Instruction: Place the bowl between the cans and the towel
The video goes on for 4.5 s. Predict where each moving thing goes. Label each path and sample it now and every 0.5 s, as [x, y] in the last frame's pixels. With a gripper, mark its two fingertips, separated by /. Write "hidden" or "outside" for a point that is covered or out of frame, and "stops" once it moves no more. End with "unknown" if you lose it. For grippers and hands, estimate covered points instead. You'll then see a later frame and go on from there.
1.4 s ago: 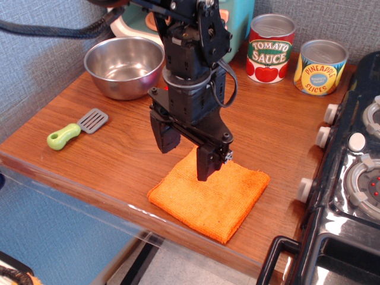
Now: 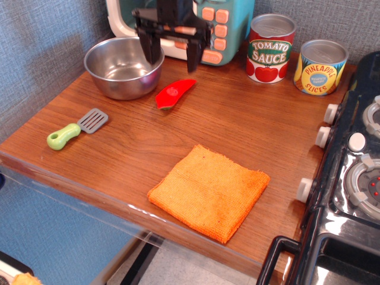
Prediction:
silver metal bowl: [125, 68] [125, 68] [125, 68] [118, 67] [114, 66] [174, 64] [237, 87] [261, 106] [256, 104] [256, 104]
black robot gripper: [154, 63]/[192, 71] [135, 56]/[171, 63] [134, 80]/[167, 87] [142, 76]/[154, 80] [134, 62]/[141, 66] [197, 62]/[204, 67] [265, 90]/[272, 95] [290, 121]/[297, 126] [271, 127]/[289, 141] [262, 80]/[305, 93]

